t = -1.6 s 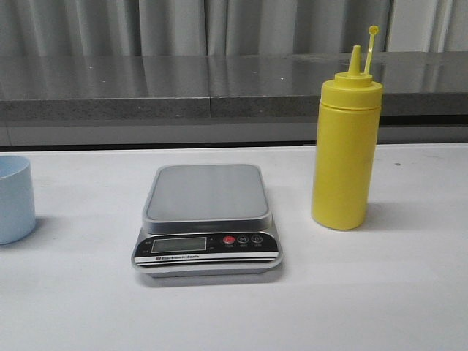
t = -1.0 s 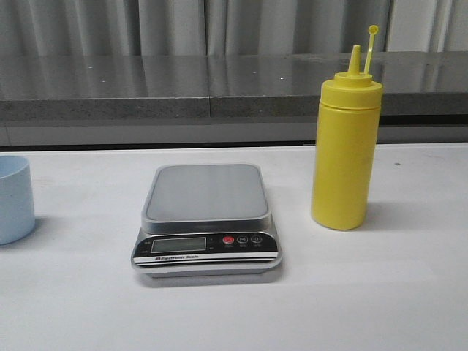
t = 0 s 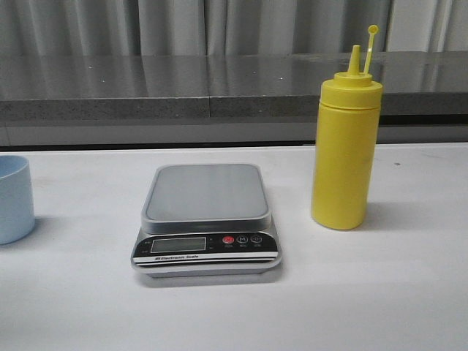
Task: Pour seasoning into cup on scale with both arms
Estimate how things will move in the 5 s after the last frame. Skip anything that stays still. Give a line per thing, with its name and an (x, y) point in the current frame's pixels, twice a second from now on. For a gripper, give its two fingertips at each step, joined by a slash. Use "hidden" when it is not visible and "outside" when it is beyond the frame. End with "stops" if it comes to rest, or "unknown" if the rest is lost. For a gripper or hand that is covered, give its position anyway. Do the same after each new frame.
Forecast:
light blue cup: (3, 199) (3, 199) (3, 199) (5, 195) (12, 175) (20, 156) (94, 147) (184, 140) (202, 154) (203, 158) (203, 158)
robot's left gripper: outside outside outside outside outside outside (70, 94)/(73, 94) (163, 115)/(165, 115) (174, 144)/(176, 144) (175, 146)/(177, 146) (159, 137)/(195, 139)

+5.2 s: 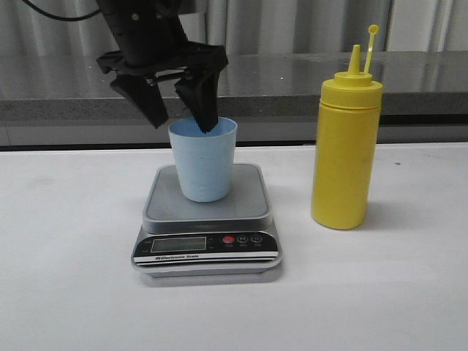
robot's left gripper: (156, 126)/(194, 127) (41, 25)/(83, 18) outside outside stops
robot's right gripper: outside outside outside outside outside outside outside outside outside (453, 91)/(453, 91) (432, 114)/outside

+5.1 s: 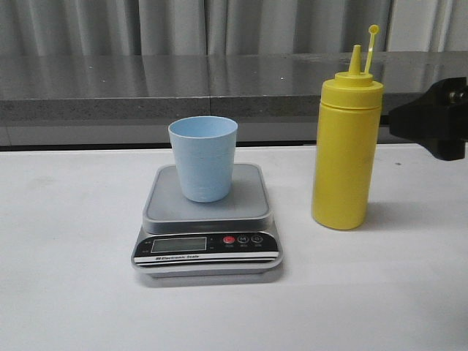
yellow squeeze bottle: (346, 148) (346, 148) (347, 148) (347, 148) (340, 132) (322, 108) (301, 100) (302, 95) (302, 82) (298, 81) (292, 79)
robot's right gripper: (426, 113)/outside (371, 152)/(425, 137) (338, 151)/(386, 138) (322, 152)/(368, 139) (318, 148)/(354, 135) (302, 114)/(334, 90) (284, 116)/(302, 82) (300, 119)/(303, 78) (297, 102)/(292, 59) (293, 107)/(277, 67) (295, 101)/(277, 62)

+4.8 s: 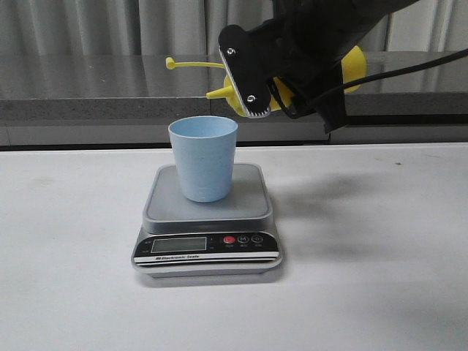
yellow squeeze bottle: (295, 80) (286, 78) (282, 65) (295, 29) (316, 71) (337, 112) (344, 135) (341, 145) (346, 143) (352, 145) (355, 146)
robot's right gripper: (296, 102)/(277, 62) (293, 102)/(280, 61) (257, 82)/(266, 39) (269, 13)/outside (345, 65)/(381, 55) (329, 116)/(362, 102) (322, 154)/(353, 138) (322, 154)/(352, 138) (316, 152)/(355, 132) (330, 158)/(369, 138) (352, 175)/(395, 158)

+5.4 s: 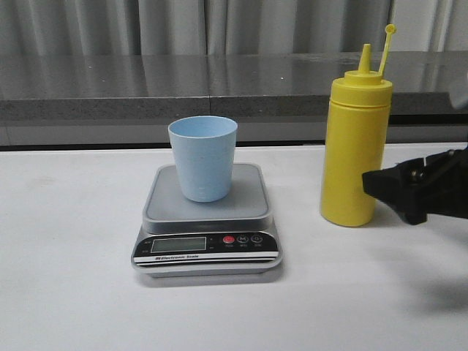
robot's right gripper: (393, 184)/(443, 169) outside outside stops

